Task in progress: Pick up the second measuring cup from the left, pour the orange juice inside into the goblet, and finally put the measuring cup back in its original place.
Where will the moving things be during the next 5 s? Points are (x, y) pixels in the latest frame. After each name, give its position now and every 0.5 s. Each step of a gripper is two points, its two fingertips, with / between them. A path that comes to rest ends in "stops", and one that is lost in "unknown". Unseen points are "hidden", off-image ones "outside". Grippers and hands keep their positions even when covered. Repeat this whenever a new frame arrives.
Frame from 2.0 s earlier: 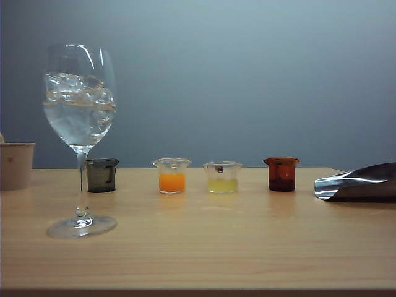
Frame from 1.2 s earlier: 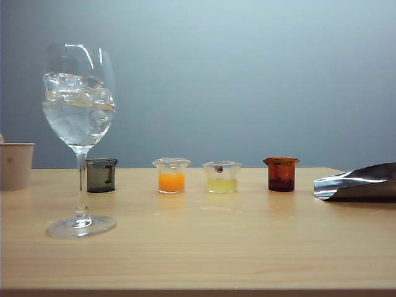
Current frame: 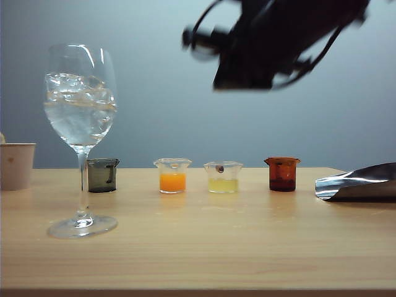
clear measuring cup of orange juice: (172, 176) (172, 176) (172, 176) (172, 176) (170, 176) (172, 173) (169, 144) (163, 76) (157, 53) (128, 31) (126, 33)
robot's left gripper: outside outside (19, 9)/(19, 9) (16, 17)/(16, 17) (14, 20)/(14, 20) (13, 22)/(13, 22) (12, 23)/(12, 23) outside outside outside outside
robot's right gripper: (211, 91)/(212, 91) (177, 152)/(178, 152) (153, 160)/(196, 163) (145, 180)/(187, 181) (145, 181)/(185, 181) (158, 184)/(180, 185) (153, 145)/(176, 148) (148, 83)/(171, 88) (139, 60)/(164, 67) (112, 44)/(140, 46) (116, 51)/(139, 45)

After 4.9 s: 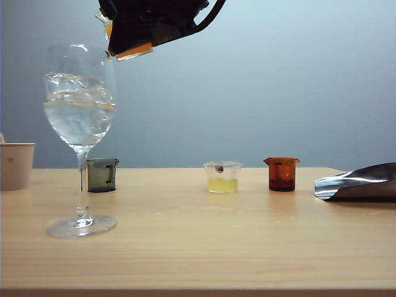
clear measuring cup of orange juice: (127, 33) (122, 33) (118, 29) (117, 29) (114, 24) (109, 21) (109, 18) (112, 14) (111, 8) (111, 5) (110, 1)
robot's right gripper: (115, 49)/(140, 46) (117, 50)/(137, 39) (116, 46)/(133, 31) (117, 47)/(131, 30) (115, 44)/(128, 24) (111, 38)/(122, 16) (112, 36)/(121, 11) (116, 35)/(122, 9) (114, 28)/(119, 1) (110, 26)/outside (114, 12)/outside

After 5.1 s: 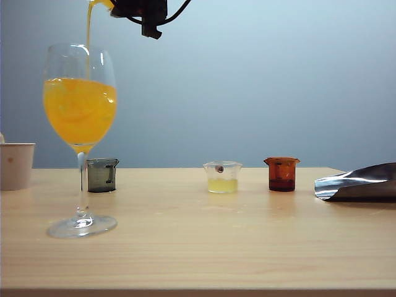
clear measuring cup of orange juice: (110, 1) (108, 0) (107, 0) (103, 0) (166, 31) (162, 108) (153, 160) (159, 169) (160, 175) (152, 176) (152, 176)
robot's right gripper: (113, 11)/outside (111, 8)/outside (112, 8)/outside (101, 7)/outside (155, 33)/(178, 28) (155, 137)/(178, 133) (142, 176)/(165, 173) (146, 178)/(168, 176) (148, 186)/(170, 184) (133, 189)/(173, 188) (148, 180)/(173, 179)

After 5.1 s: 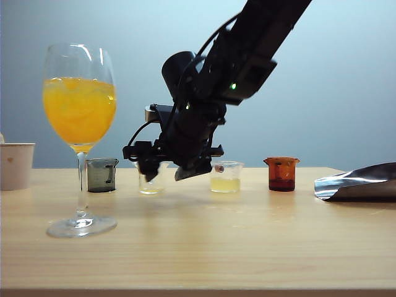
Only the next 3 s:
robot's right gripper: (147, 180)/(175, 179) (175, 167)/(177, 167) (231, 66)/(232, 66) outside outside outside outside

